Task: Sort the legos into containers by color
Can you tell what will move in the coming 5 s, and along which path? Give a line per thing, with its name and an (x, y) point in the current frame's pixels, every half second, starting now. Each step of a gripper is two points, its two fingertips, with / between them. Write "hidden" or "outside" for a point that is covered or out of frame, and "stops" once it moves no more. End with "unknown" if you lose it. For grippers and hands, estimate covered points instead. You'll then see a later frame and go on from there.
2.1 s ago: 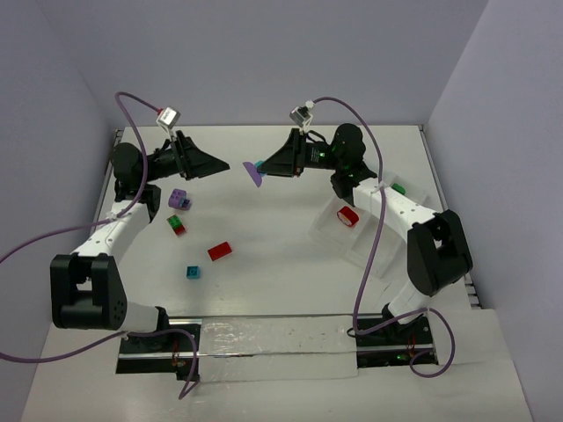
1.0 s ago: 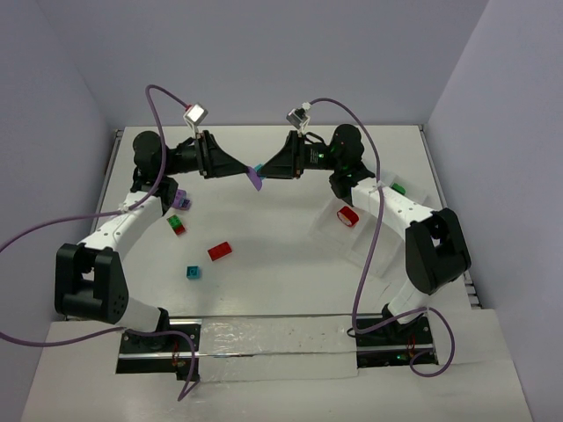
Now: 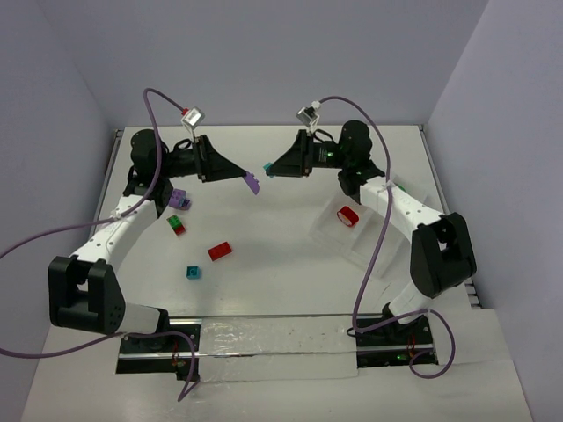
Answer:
purple half-round lego: (251, 182) (247, 186) (245, 189) (249, 186) (258, 183) (310, 202) (330, 208) (331, 208) (333, 209) (336, 211) (343, 214)
small teal lego brick: (269, 170) hidden hidden hidden (371, 174) stops
robot's left gripper: (245, 171)/(245, 171) (241, 173)/(243, 172) (237, 181)/(240, 180) (236, 179)/(239, 177) (251, 173)/(256, 171) (306, 187)/(312, 187) (332, 201)/(339, 201) (328, 199)/(336, 200) (329, 198)/(338, 200) (334, 202)/(342, 204) (339, 204)/(347, 206)
robot's right gripper: (266, 170)/(267, 171) (302, 146)/(309, 149) (369, 160)/(378, 164) (369, 167)/(381, 173) (364, 159)/(385, 168) (375, 150)/(397, 160) (376, 157)/(398, 168) (376, 160)/(398, 171) (374, 160)/(396, 171) (374, 161)/(396, 172) (379, 155)/(402, 167)

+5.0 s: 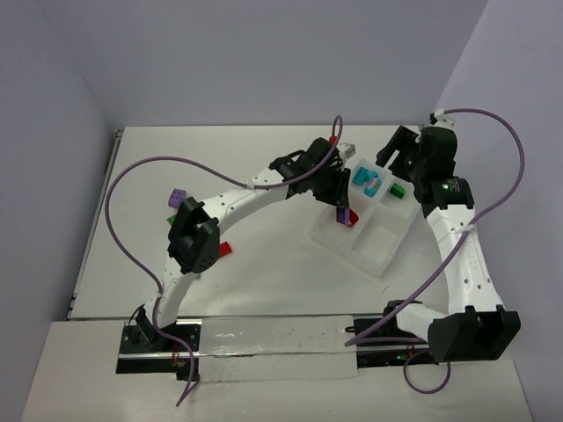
purple half-round lego: (343, 214) (373, 234) (375, 243) (369, 238) stops
purple rectangular lego brick: (178, 197) (178, 197) (178, 197) (178, 197) (178, 197) (178, 197) (178, 197) (178, 197) (184, 193) (217, 168) (241, 157)
rounded purple lego with blue flower: (181, 203) (181, 203) (181, 203) (181, 203) (181, 203) (181, 203) (181, 203) (181, 203) (185, 197) (212, 167) (231, 153)
robot's left gripper: (341, 203)/(348, 206) (374, 224)/(381, 228) (374, 230)/(381, 234) (371, 219)/(390, 230) (331, 207)/(347, 217) (196, 190)/(223, 185) (169, 200)/(195, 194) (161, 200)/(188, 193) (173, 197)/(182, 195) (204, 160)/(212, 157) (232, 155)/(235, 151)
robot's right gripper: (380, 154)/(403, 165) (389, 141)/(414, 154) (391, 141)/(415, 153) (389, 141)/(413, 153) (376, 141)/(399, 153) (331, 154)/(352, 162) (324, 161)/(346, 168) (324, 162)/(345, 169) (323, 160)/(345, 168) (310, 158)/(331, 163) (277, 191)/(295, 171)

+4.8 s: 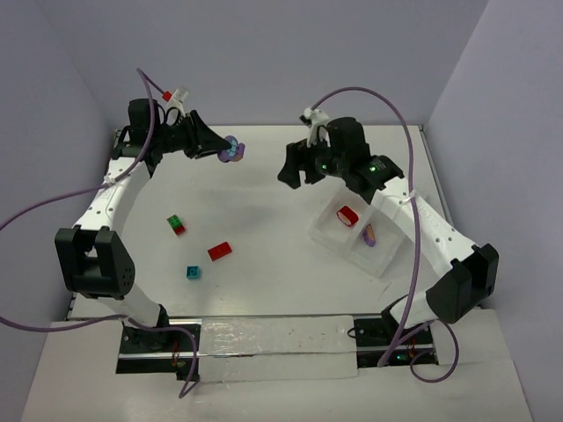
purple rectangular lego brick: (238, 153) (244, 161) (247, 164) (246, 166) (246, 169) hidden hidden hidden (378, 241) stops
rounded purple lego with blue flower: (229, 149) (235, 157) (238, 159) (238, 162) (236, 165) (230, 165) (224, 165) (224, 167) (224, 169) (227, 169) (238, 171)
robot's left gripper: (226, 147)/(230, 144) (234, 156)/(237, 152) (237, 159)/(240, 156) (237, 159)/(240, 155) (232, 159)/(235, 155) (227, 161)/(230, 157) (223, 163)/(227, 160) (222, 165)/(226, 161) (221, 167)/(226, 164) (224, 167)/(230, 164) (238, 168)/(240, 166)
robot's right gripper: (280, 176)/(300, 167) (259, 179)/(275, 155) (242, 176)/(254, 154) (243, 170)/(249, 160) (258, 183)/(265, 173) (313, 179)/(324, 174) (375, 201)/(386, 206) (382, 225)/(392, 232) (373, 220)/(394, 234) (332, 183)/(355, 188) (266, 176)/(282, 170)

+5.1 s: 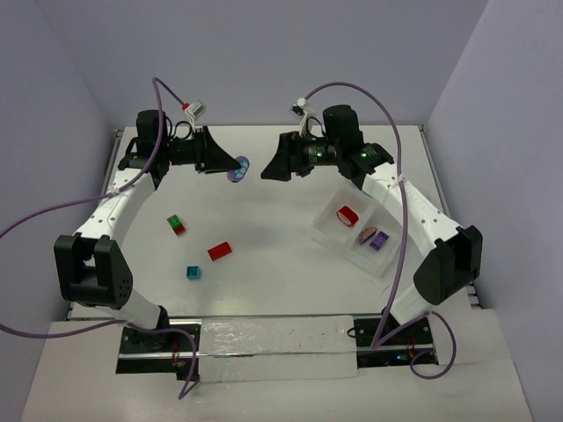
rounded purple lego with blue flower: (238, 169) (239, 165) (240, 163) (240, 164) (255, 166) (300, 172) (355, 198) (380, 227) (383, 233) stops
robot's left gripper: (238, 166)/(240, 164) (239, 160)/(240, 159) (241, 159)/(242, 158) (240, 159)/(241, 158) (239, 165)/(244, 162) (209, 159)/(222, 151) (192, 170)/(211, 159) (190, 176)/(210, 164) (180, 182)/(201, 170) (162, 220)/(183, 209) (164, 228)/(182, 218)
robot's right gripper: (262, 175)/(276, 169) (250, 167)/(260, 164) (243, 160)/(248, 161) (242, 157)/(244, 158) (246, 161)/(250, 162) (302, 167)/(311, 169) (384, 195)/(395, 199) (380, 218)/(394, 226) (367, 202)/(390, 211) (312, 194)/(336, 195) (309, 186)/(333, 188)

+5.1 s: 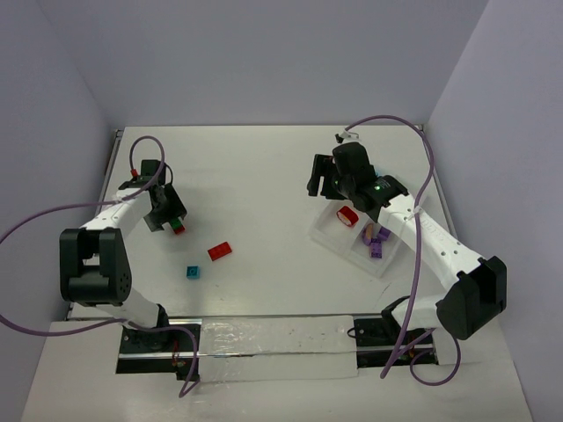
small green lego brick: (174, 222) (174, 222) (173, 222) (173, 222) (174, 222) (180, 199) (207, 171) (223, 161) (227, 161) stops
red curved lego: (179, 229) (179, 229) (177, 229) (177, 229) (177, 229) (182, 205) (212, 174) (229, 162) (233, 163) (235, 165) (235, 167)
robot's left gripper: (163, 228)/(181, 218) (165, 227)/(180, 218) (167, 225)/(179, 218) (166, 224)/(179, 217) (168, 225)/(179, 219) (173, 214)/(179, 210) (206, 156)/(210, 153) (222, 159)/(223, 157) (227, 160)/(227, 159) stops
robot's right gripper: (309, 186)/(333, 188) (309, 186)/(333, 188) (309, 186)/(332, 188) (309, 185)/(332, 187) (309, 184)/(332, 186) (308, 180)/(332, 182) (291, 158)/(314, 157) (250, 162)/(262, 158) (236, 168)/(243, 166) (233, 163)/(235, 162) (231, 164)/(232, 163)

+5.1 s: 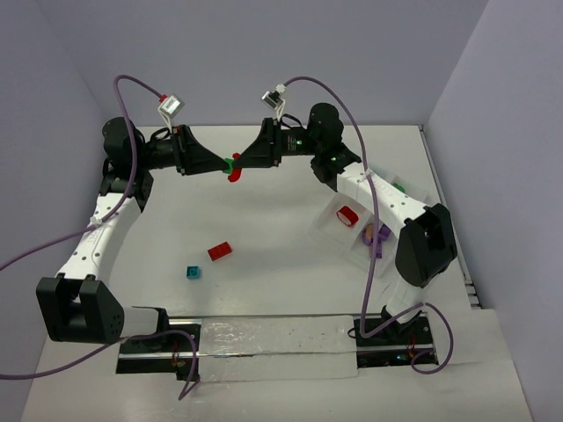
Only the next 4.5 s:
small green lego brick: (228, 165) (222, 162) (215, 160) (204, 164) (210, 176) (211, 176) (220, 176) (249, 176) (298, 168) (349, 175)
red curved lego: (235, 168) (243, 179) (263, 190) (348, 201) (348, 211) (343, 217) (331, 225) stops
robot's left gripper: (228, 163)/(228, 163) (228, 166)/(228, 166) (214, 154)/(215, 153) (204, 169)/(209, 167) (207, 175)/(213, 173) (209, 176)/(215, 174) (214, 174)/(220, 172) (250, 175)/(256, 174) (301, 167)/(306, 166) (352, 174)/(357, 172)
robot's right gripper: (232, 164)/(232, 164) (237, 171)/(238, 170) (257, 185)/(263, 184) (352, 196)/(363, 199) (347, 204)/(357, 206) (337, 209)/(347, 211) (333, 208)/(351, 211) (342, 172)/(364, 179) (352, 160)/(375, 170) (371, 156)/(395, 167)

